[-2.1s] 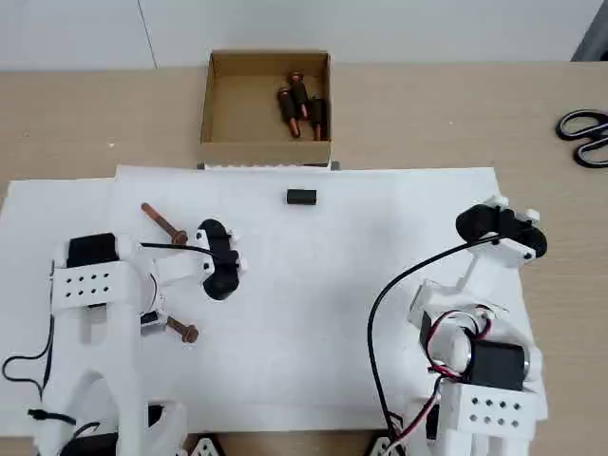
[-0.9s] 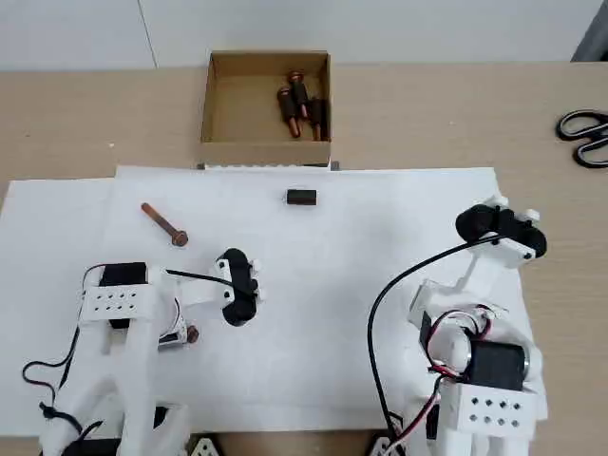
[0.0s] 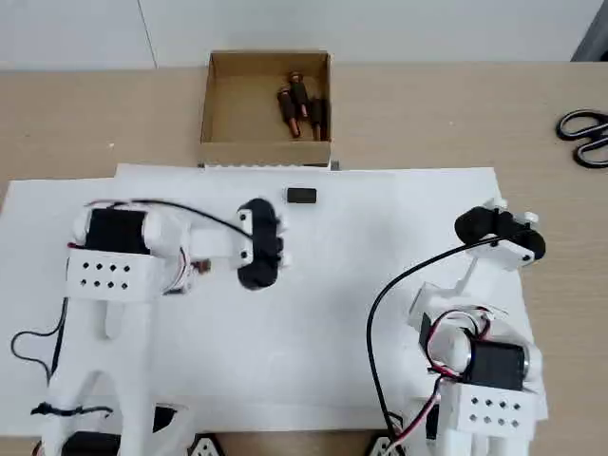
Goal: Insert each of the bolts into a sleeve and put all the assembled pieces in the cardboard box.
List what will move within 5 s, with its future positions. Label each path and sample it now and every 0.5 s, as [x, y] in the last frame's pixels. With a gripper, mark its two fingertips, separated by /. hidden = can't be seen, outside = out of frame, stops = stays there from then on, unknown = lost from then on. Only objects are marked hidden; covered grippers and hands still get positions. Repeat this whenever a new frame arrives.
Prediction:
copper-colored bolt: [181, 265] [181, 237] [182, 209] [167, 242] [186, 256] [208, 249] [221, 246] [227, 249] [234, 253] [246, 267] [253, 279]
black sleeve: hidden hidden [333, 291] [320, 296] [299, 292] hidden hidden hidden [278, 289] [278, 291] [278, 294]
left gripper: [181, 259]/[180, 273] [177, 224]/[184, 230] [174, 188]/[189, 188] [151, 223]/[168, 217] [166, 242]/[182, 233] [188, 238]/[206, 228] [201, 236]/[219, 226] [208, 238]/[226, 228] [215, 240]/[233, 231] [229, 253]/[247, 246] [236, 266]/[255, 260]
right gripper: [437, 304]/[455, 312] [379, 300]/[399, 300] [320, 295]/[344, 288] [306, 301]/[330, 291] [284, 294]/[308, 285] [257, 288]/[280, 276] [250, 286]/[272, 272] [256, 287]/[276, 271] [262, 287]/[281, 270] [261, 288]/[280, 272] [260, 291]/[278, 275]

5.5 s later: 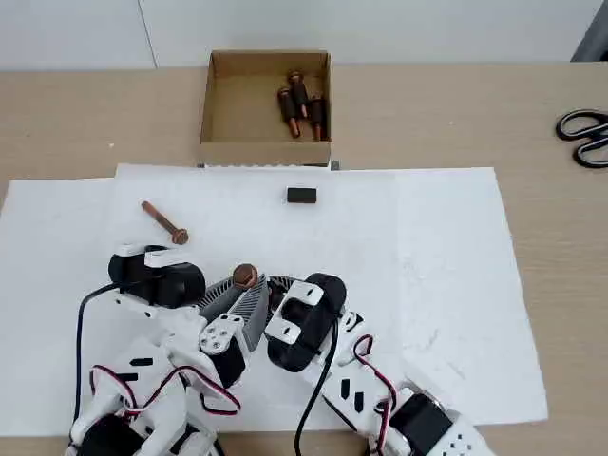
copper-colored bolt: [260, 292] [270, 293] [276, 296] [280, 299] [319, 272] [337, 201] hidden hidden hidden hidden hidden
black sleeve: [277, 297] [275, 296] [276, 297] [280, 299] [317, 270] [336, 200] hidden hidden hidden hidden hidden
left gripper: [243, 278]/[263, 275] [253, 280]/[276, 280] [243, 274]/[280, 281] [220, 262]/[262, 274] [180, 261]/[192, 265] [161, 268]/[169, 271] [164, 272]/[172, 274] stops
right gripper: [259, 293]/[275, 277] [258, 292]/[276, 276] [258, 292]/[277, 276] [260, 292]/[279, 275] [297, 264]/[321, 250] [316, 198]/[343, 187] [306, 147]/[332, 137] [294, 115]/[319, 106] [281, 83]/[306, 74] [290, 109]/[305, 115] [299, 136]/[304, 157]

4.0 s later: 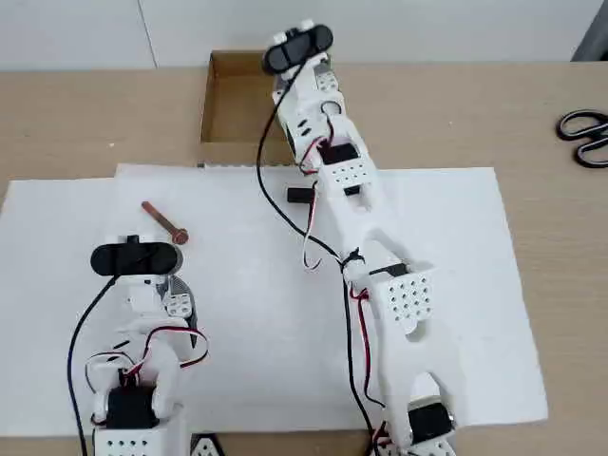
left gripper: [165, 273]/[174, 275] [165, 273]/[174, 275] [165, 273]/[174, 275] [165, 273]/[174, 275] [165, 273]/[174, 275] [165, 273]/[174, 275] [165, 273]/[174, 275] [165, 273]/[174, 275] [165, 272]/[173, 274] [161, 269]/[169, 271] [150, 253]/[160, 254]
right gripper: [281, 83]/[306, 74] [290, 109]/[305, 115] [299, 136]/[304, 157] [302, 158]/[302, 188] [296, 174]/[300, 205] [292, 184]/[301, 215] [294, 188]/[302, 213] [295, 187]/[302, 212] [313, 175]/[320, 198] [368, 175]/[378, 192] [434, 249]/[450, 260]

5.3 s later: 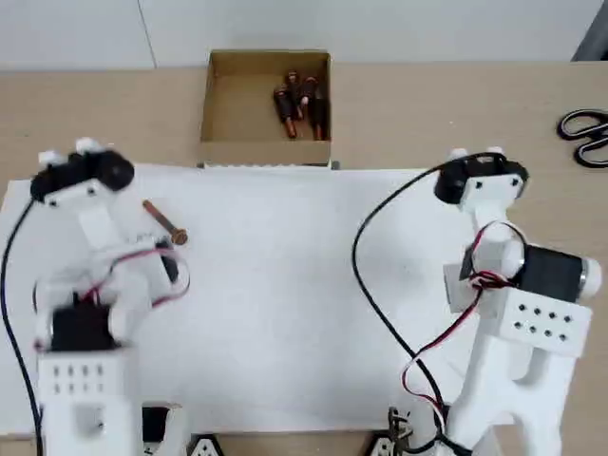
copper-colored bolt: [165, 223] [165, 223] [165, 223] [165, 223] [164, 223] [161, 218] [166, 202] [171, 214] [173, 219] stops
left gripper: [146, 243]/[158, 239] [143, 213]/[168, 198] [148, 221]/[177, 201] [152, 229]/[186, 205] [159, 231]/[173, 222] [159, 226]/[167, 217] [162, 210]/[163, 198] [159, 211]/[161, 189] [159, 210]/[184, 175] [143, 198]/[196, 194] [152, 190]/[170, 228]
right gripper: [454, 276]/[471, 286] [503, 312]/[521, 321] [516, 324]/[534, 333] [530, 337]/[548, 346] [530, 337]/[548, 346] [527, 336]/[545, 345] [521, 331]/[540, 339] stops

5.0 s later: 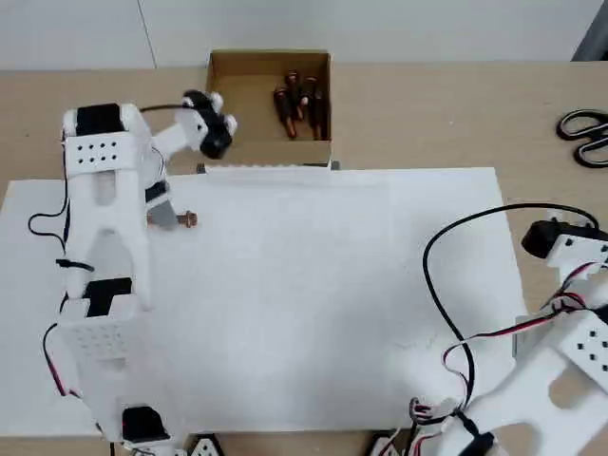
copper-colored bolt: [173, 219] [173, 219] [173, 217] [172, 203] [168, 190] hidden [198, 193] [207, 219] [213, 234] [222, 241] [237, 247]
black sleeve: hidden hidden hidden hidden hidden hidden [451, 289] hidden [304, 282] [299, 282] [291, 282]
left gripper: [152, 190]/[170, 228] [155, 202]/[161, 233] [169, 207]/[173, 230] [177, 199]/[179, 217] [173, 179]/[177, 192] [179, 161]/[190, 170] [195, 173]/[209, 178] [193, 199]/[210, 196] [193, 219]/[210, 212] [201, 227]/[218, 220] [215, 232]/[233, 225]
right gripper: [521, 331]/[540, 338] [519, 332]/[538, 339] [501, 330]/[521, 336] [490, 330]/[510, 334] [485, 327]/[506, 331] [461, 312]/[483, 312] [428, 292]/[451, 291] [372, 275]/[396, 267] [314, 279]/[337, 267] [285, 285]/[306, 271] [275, 283]/[295, 268]

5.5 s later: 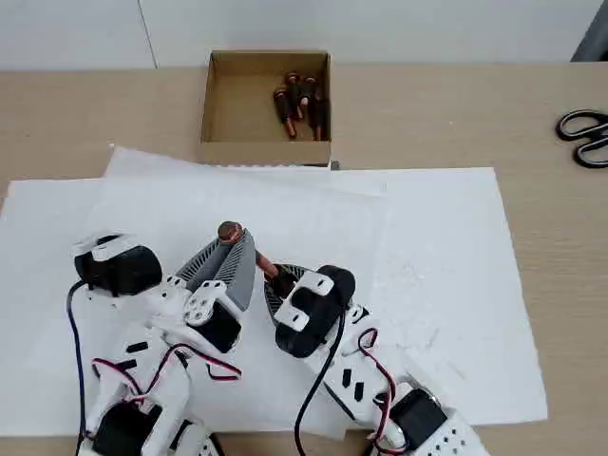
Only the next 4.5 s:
copper-colored bolt: [251, 254] [268, 266] [277, 280] [282, 280] [325, 259] [347, 174] hidden hidden hidden hidden
black sleeve: [283, 282] [284, 282] [283, 279] [282, 278] [323, 256] [346, 172] hidden hidden hidden hidden
left gripper: [229, 237]/[247, 229] [248, 248]/[268, 245] [259, 267]/[279, 265] [225, 262]/[241, 264] [188, 256]/[197, 259] [163, 271]/[172, 274] [169, 289]/[178, 290] [171, 294]/[180, 295] stops
right gripper: [266, 280]/[284, 265] [267, 279]/[284, 262] [265, 276]/[284, 258] [264, 274]/[283, 256] [304, 254]/[327, 239] [324, 178]/[351, 163] [299, 86]/[322, 77] [272, 86]/[294, 77] [248, 108]/[270, 96] [246, 107]/[282, 90]

